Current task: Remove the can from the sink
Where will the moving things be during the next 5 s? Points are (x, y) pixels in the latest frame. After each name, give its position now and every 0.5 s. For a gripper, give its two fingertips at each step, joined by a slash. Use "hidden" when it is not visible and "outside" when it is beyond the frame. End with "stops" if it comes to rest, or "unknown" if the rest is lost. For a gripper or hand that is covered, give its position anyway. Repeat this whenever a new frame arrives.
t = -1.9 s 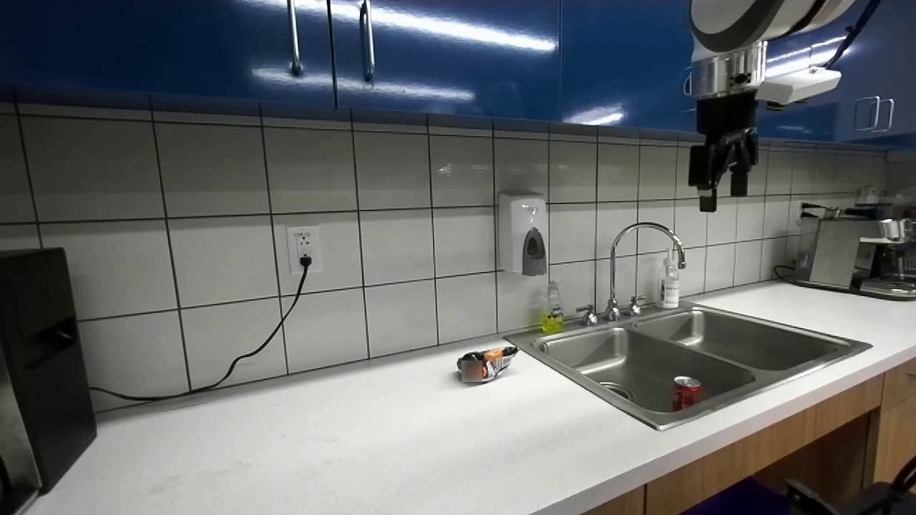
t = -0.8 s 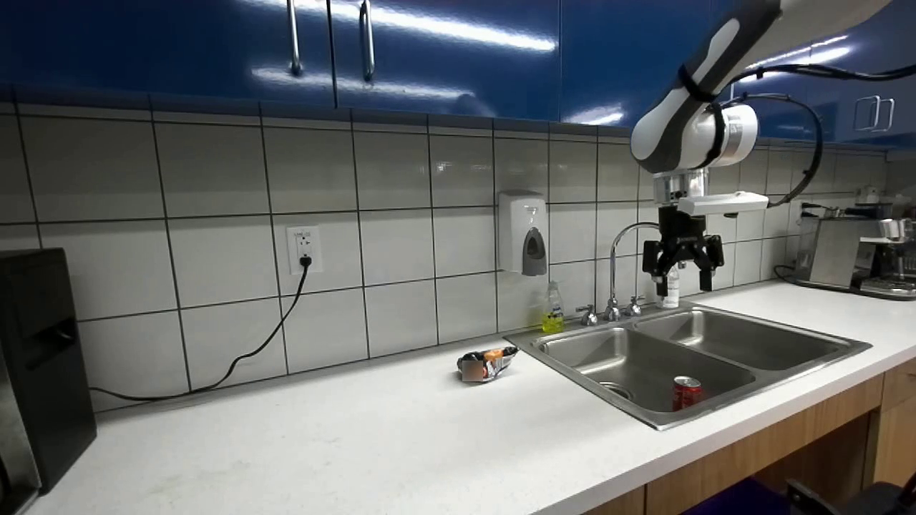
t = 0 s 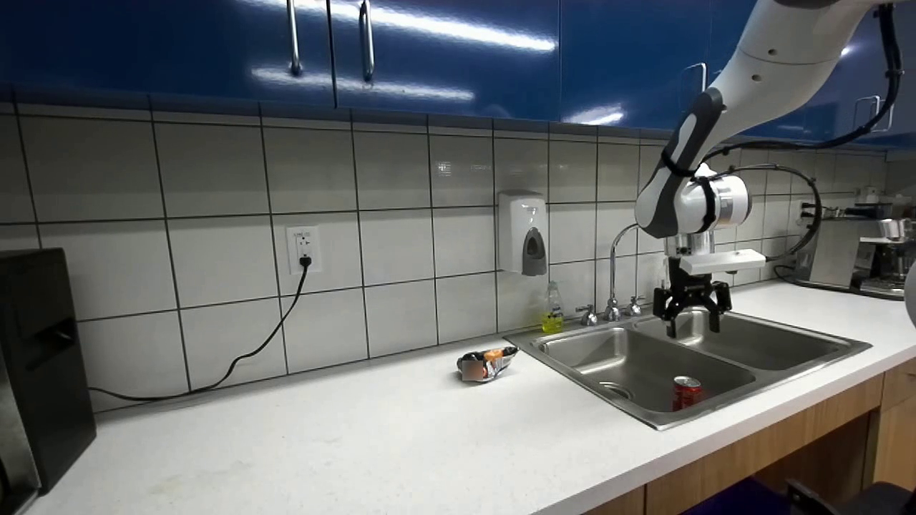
gripper: (713, 331)/(675, 337) (712, 334)/(674, 340) (711, 335)/(674, 342) (706, 347)/(668, 351) (704, 361)/(666, 364) (708, 375)/(670, 376) (709, 378)/(671, 379) (705, 383)/(668, 385) (704, 391)/(667, 393) (707, 394)/(670, 396) (703, 398)/(674, 399)

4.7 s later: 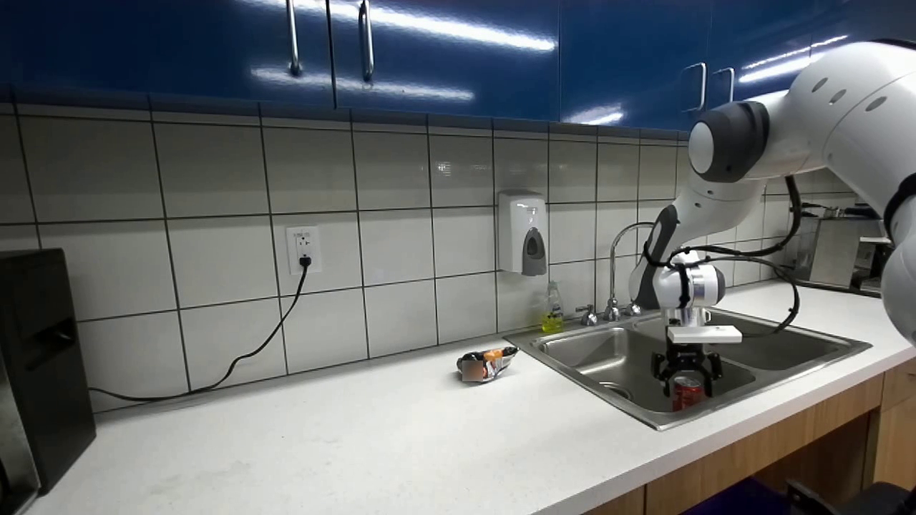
red Coca-Cola can: (687, 399) (687, 399) (684, 396) (679, 373) (676, 355) (673, 348) (663, 345) (642, 349) (608, 354) (581, 369) (564, 386)
gripper: (707, 395)/(670, 396) (701, 399)/(676, 400) (699, 396)/(674, 397) (694, 371)/(669, 371) (691, 351)/(666, 352) (688, 341)/(665, 345) (677, 337)/(656, 344) (652, 336)/(636, 346) (612, 340)/(601, 352) (587, 354)/(580, 368) (568, 373)/(562, 387)

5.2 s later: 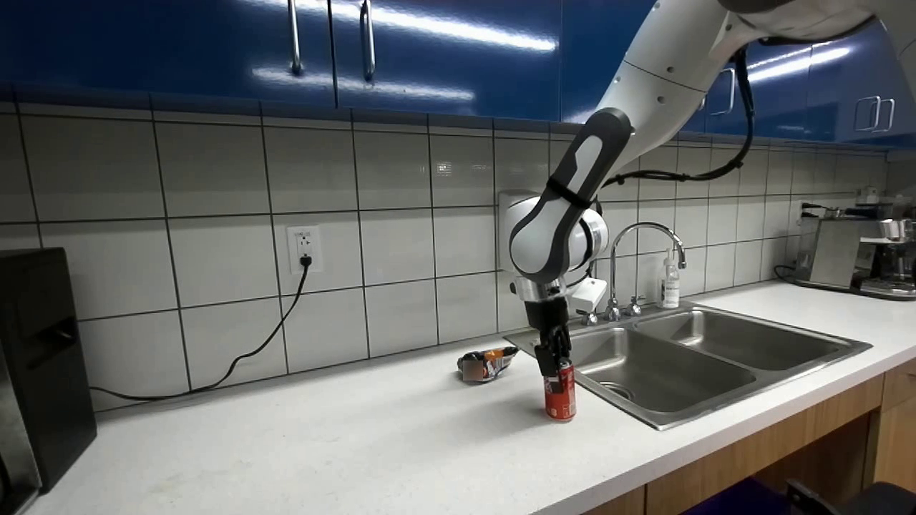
gripper: (564, 376)/(559, 391) (563, 377)/(558, 392) (561, 365)/(553, 386) (561, 347)/(551, 367) (563, 332)/(551, 349) (588, 326)/(574, 342) (632, 326)/(615, 340) (666, 331)/(643, 344) (687, 334)/(662, 345) stops

